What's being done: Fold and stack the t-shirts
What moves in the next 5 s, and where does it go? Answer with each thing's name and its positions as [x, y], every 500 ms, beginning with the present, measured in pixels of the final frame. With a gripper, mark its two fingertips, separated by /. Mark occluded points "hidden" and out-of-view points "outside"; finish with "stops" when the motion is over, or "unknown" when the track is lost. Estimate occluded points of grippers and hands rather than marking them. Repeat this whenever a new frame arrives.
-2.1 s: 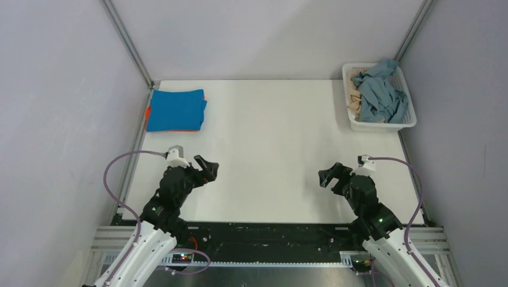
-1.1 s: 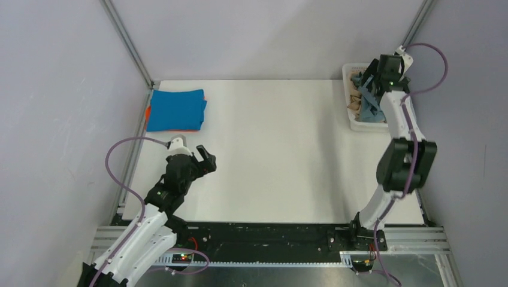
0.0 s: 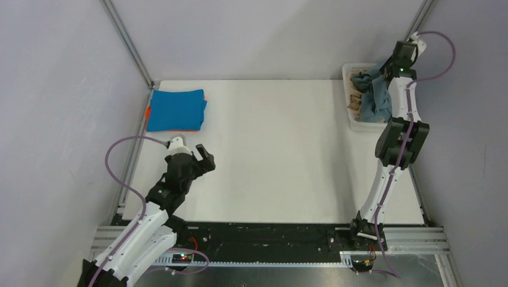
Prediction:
grey-blue t-shirt: [379, 91] [397, 62] [324, 112] [260, 146] [261, 163] [262, 163] [265, 162] [267, 159] [272, 155] [276, 159] [280, 154]
robot's left gripper: [191, 163]/[211, 156] [191, 160]/[211, 153] [194, 161]/[213, 154] [193, 163]/[212, 156] [209, 179]/[227, 174] [237, 197]/[258, 200] [240, 191]/[240, 191] [191, 150]/[191, 150] [143, 126]/[143, 126] [188, 111]/[188, 111] [198, 111]/[220, 107]
robot's right gripper: [388, 69]/[388, 69] outside outside [318, 78]/[318, 78] [326, 145]/[326, 145] [330, 149]/[330, 149] [336, 148]/[336, 148] [356, 132]/[356, 132] [404, 109]/[404, 109] [368, 97]/[368, 97] [340, 99]/[360, 111]

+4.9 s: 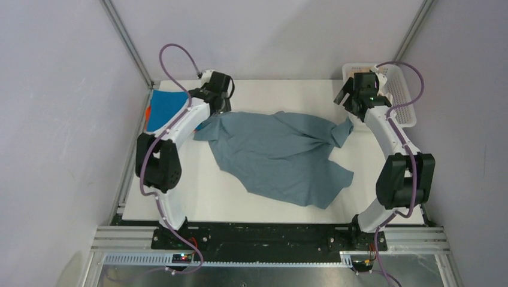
grey-blue t-shirt: [280, 154] [280, 153] [282, 152] [269, 153] [257, 155] [257, 155] [257, 155] [257, 153] [253, 151] [247, 150] [243, 148]
robot's left gripper: [198, 113]/[220, 108] [227, 149]/[249, 148] [234, 154]/[254, 150] [230, 127]/[246, 118] [236, 118]/[252, 110] [227, 159]/[249, 158] [215, 206]/[238, 206] [229, 200]/[240, 199] [226, 193]/[226, 193] [200, 148]/[200, 148] [139, 107]/[139, 107]
robot's right gripper: [341, 101]/[360, 112] [319, 143]/[340, 153] [291, 177]/[312, 181] [222, 198]/[237, 195] [240, 170]/[256, 164] [311, 173]/[332, 178] [302, 182]/[324, 180] [308, 177]/[324, 176] [321, 172]/[322, 172] [334, 148]/[334, 148] [367, 120]/[367, 120]

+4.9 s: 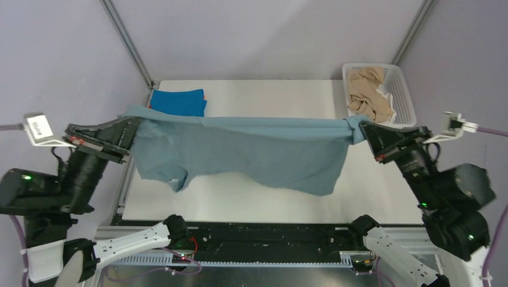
grey-blue t-shirt: [242, 148] [252, 148] [259, 162] [264, 172] [264, 172] [264, 172] [264, 172] [263, 171] [263, 169] [263, 169] [264, 162]
robot's left gripper: [142, 110]/[142, 110] [157, 56]/[157, 56] [209, 93]/[229, 92] [202, 104]/[225, 99] [213, 144]/[234, 140] [222, 119]/[241, 113] [234, 114]/[237, 113] [240, 97]/[240, 97] [235, 88]/[251, 79] [220, 132]/[240, 126] [219, 146]/[238, 140]
robot's right gripper: [362, 119]/[362, 119] [382, 109]/[382, 109] [329, 111]/[347, 122] [318, 119]/[337, 129] [303, 143]/[322, 150] [304, 155]/[323, 161] [307, 155]/[326, 161] [309, 154]/[329, 161] [310, 152]/[330, 159] [313, 154]/[332, 162] [315, 148]/[333, 158]

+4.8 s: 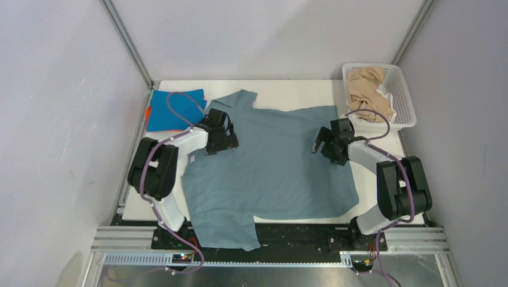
grey-blue t-shirt: [263, 168] [267, 148] [269, 140] [269, 140] [269, 140] [269, 140] [269, 141] [269, 141] [269, 145] [270, 147] [272, 143]
robot's left gripper: [216, 152]/[236, 146] [229, 123]/[246, 115] [232, 112]/[249, 104] [217, 146]/[239, 140] [199, 204]/[221, 198] [205, 209]/[214, 206] [215, 209]/[215, 209] [216, 210]/[216, 210] [219, 219]/[219, 219] [224, 228]/[224, 228] [234, 187]/[234, 187]
robot's right gripper: [313, 151]/[332, 160] [316, 134]/[333, 145] [317, 128]/[335, 137] [319, 144]/[339, 153] [336, 154]/[353, 167] [334, 156]/[352, 169] [340, 163]/[357, 178] [342, 184]/[352, 194] [342, 185]/[342, 185] stops

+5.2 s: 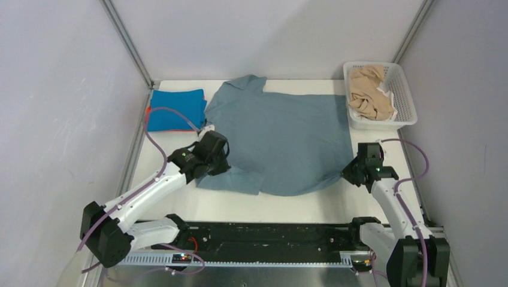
grey-blue t-shirt: [273, 139] [273, 132] [274, 128] [275, 127] [275, 127] [275, 127] [275, 128] [275, 134] [275, 153] [275, 163] [275, 163]
robot's left gripper: [227, 167]/[227, 167] [218, 138]/[218, 138] [216, 121]/[216, 121] [207, 114]/[225, 108] [209, 128]/[229, 121] [217, 146]/[236, 140] [216, 150]/[236, 144] [216, 162]/[235, 155] [218, 189]/[235, 180] [209, 191]/[228, 182] [207, 195]/[227, 187]
robot's right gripper: [343, 174]/[343, 174] [345, 159]/[345, 159] [345, 153]/[345, 153] [342, 142]/[351, 151] [322, 140]/[341, 151] [319, 136]/[336, 146] [308, 138]/[327, 146] [303, 160]/[322, 168] [311, 189]/[331, 198] [286, 175]/[307, 177] [236, 157]/[249, 157]

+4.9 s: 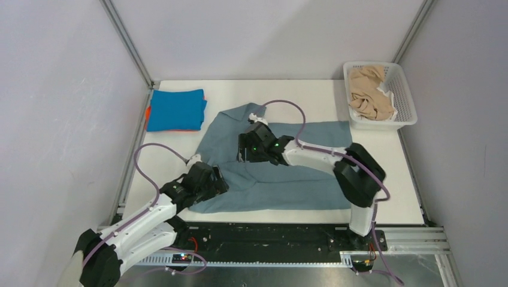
robot's left gripper: [207, 194]/[227, 186] [208, 193]/[227, 185] [208, 193]/[227, 185] [208, 193]/[227, 184] [208, 193]/[227, 184] [208, 193]/[227, 184] [209, 188]/[229, 179] [226, 125]/[246, 118] [237, 100]/[256, 97] [234, 108]/[251, 100] [234, 112]/[248, 107]
robot's right gripper: [238, 158]/[253, 157] [233, 161]/[242, 160] [239, 163]/[243, 162] [240, 159]/[241, 158] [249, 153]/[250, 153] [249, 151]/[267, 149] [281, 146]/[305, 149] [313, 154]/[335, 162] [316, 155]/[337, 164] stops

